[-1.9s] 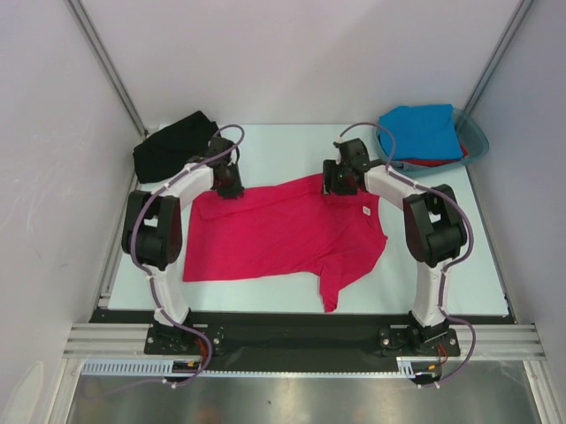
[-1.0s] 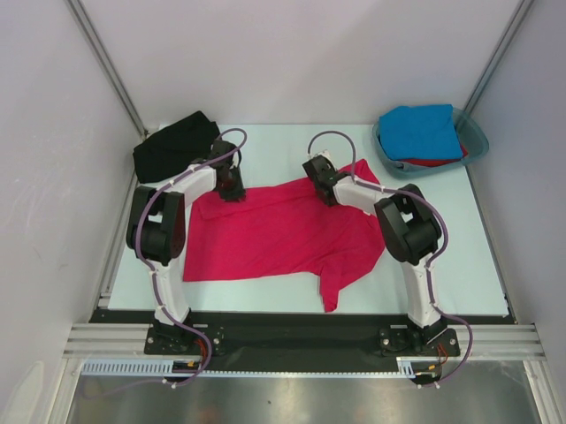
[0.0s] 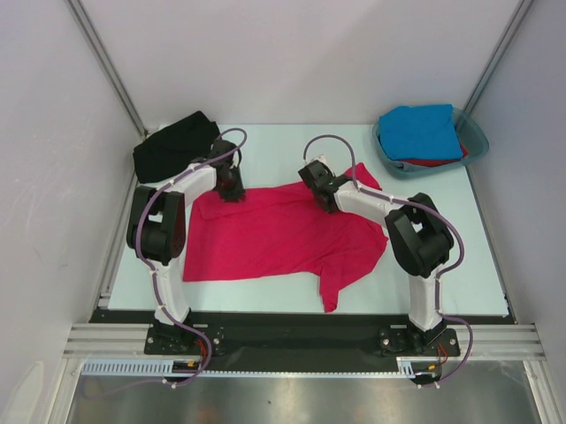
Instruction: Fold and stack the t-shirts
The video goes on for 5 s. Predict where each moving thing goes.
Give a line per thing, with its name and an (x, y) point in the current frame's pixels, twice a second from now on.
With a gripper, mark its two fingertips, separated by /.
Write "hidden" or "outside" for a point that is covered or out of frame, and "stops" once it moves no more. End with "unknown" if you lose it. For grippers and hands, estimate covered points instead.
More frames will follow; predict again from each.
robot's left gripper: (238, 200)/(244, 199) (230, 198)/(244, 195) (218, 202)/(232, 199) (202, 218)/(216, 213) (195, 218)/(209, 213) (200, 218)/(214, 213) (207, 215)/(210, 214) (203, 217)/(208, 215) (200, 219)/(205, 217) stops
robot's right gripper: (335, 203)/(341, 201) (339, 202)/(360, 195) (343, 188)/(365, 185) (339, 191)/(362, 189) stops

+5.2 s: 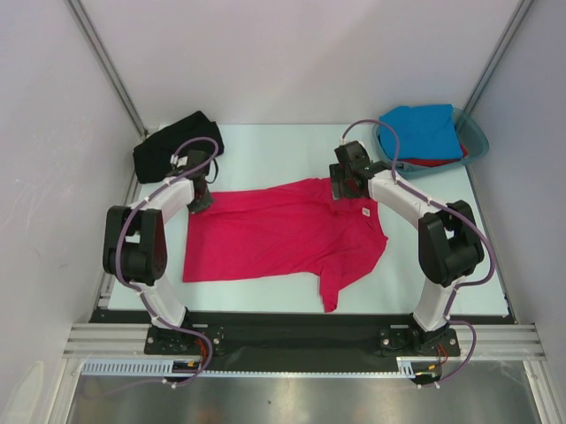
robot's left gripper: (199, 210)/(199, 210) (188, 206)/(188, 206) (174, 217)/(196, 210) (177, 201)/(202, 189) (207, 193)/(230, 182) (212, 188)/(234, 178) (213, 186)/(235, 175) stops
robot's right gripper: (340, 195)/(362, 193) (339, 200)/(361, 197) (340, 214)/(362, 212) (351, 199)/(373, 199) (349, 179)/(370, 182) (353, 179)/(374, 181) (363, 187)/(384, 189) (373, 190)/(394, 194) (370, 176)/(392, 182) (361, 209)/(371, 217) (363, 199)/(369, 207)

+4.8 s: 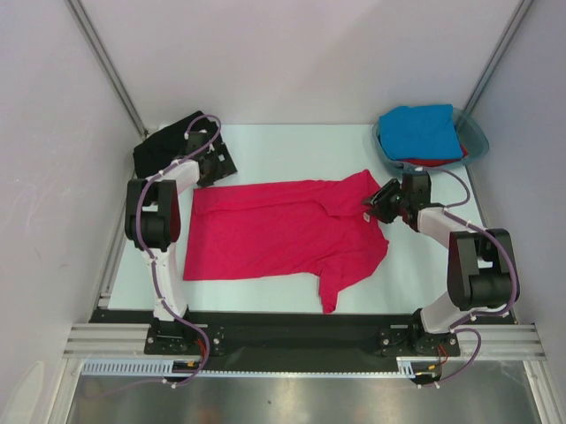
robot's right gripper: (363, 201)/(369, 209) (364, 201)/(370, 210) (365, 207)/(371, 215) (365, 206)/(369, 211) (368, 208)/(368, 208) (368, 194)/(368, 194) (361, 199)/(361, 199) (356, 208)/(363, 214) (332, 207)/(338, 212) (323, 208)/(329, 214) (339, 209)/(347, 215)

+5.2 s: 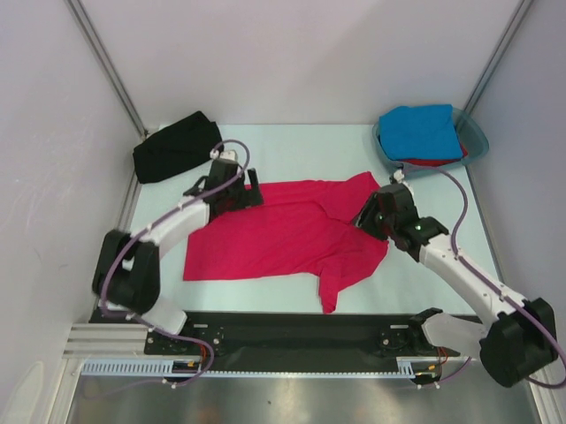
robot's left gripper: (233, 204)/(260, 198) (218, 246)/(245, 237) (209, 263)/(237, 254) (212, 259)/(240, 251) (215, 260)/(243, 253) stops
robot's right gripper: (353, 221)/(363, 227) (364, 265)/(374, 272) (357, 281)/(367, 288) (347, 270)/(352, 273) (358, 274)/(358, 274) (369, 277)/(382, 284) (362, 292)/(386, 302) (354, 313)/(377, 320) (351, 309)/(362, 314) (354, 313)/(354, 313) (348, 299)/(348, 299)

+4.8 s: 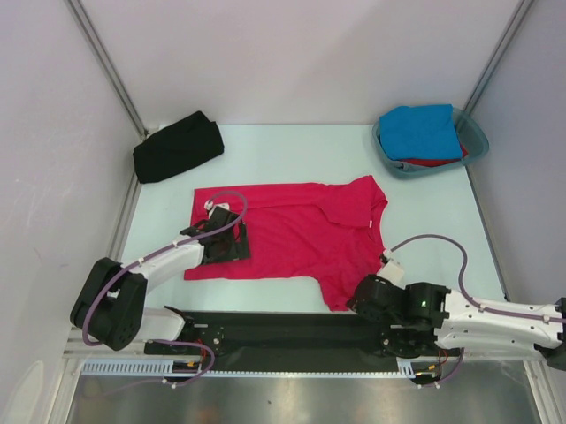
crimson t-shirt: (291, 234) (290, 231) (290, 230) (289, 228) (288, 225) stops
robot's right gripper: (348, 304)/(348, 304) (348, 284)/(348, 284) (362, 249)/(362, 249) (358, 235)/(358, 235) (347, 202)/(347, 202) (342, 200)/(342, 200) (343, 203)/(358, 207) (331, 227)/(343, 234) (323, 228)/(333, 235) (323, 232)/(323, 232) (309, 210)/(310, 210)

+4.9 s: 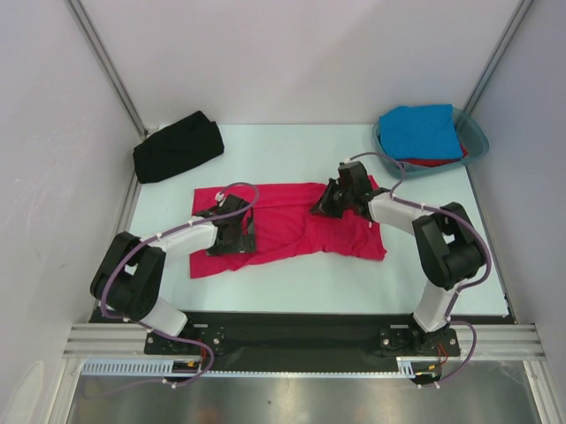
robot's left gripper: (220, 253)/(249, 251) (220, 253)/(249, 251) (221, 253)/(249, 251) (221, 253)/(249, 251) (221, 253)/(249, 251) (219, 252)/(247, 250) (210, 237)/(240, 232) (205, 269)/(233, 257) (200, 279)/(221, 258) (193, 289)/(209, 265) (191, 287)/(200, 272)
robot's right gripper: (311, 211)/(311, 211) (317, 209)/(327, 212) (359, 219)/(372, 222) (371, 250)/(384, 252) (376, 253)/(376, 253) (392, 248)/(403, 250) (372, 224)/(402, 231) (337, 224)/(366, 227) stops

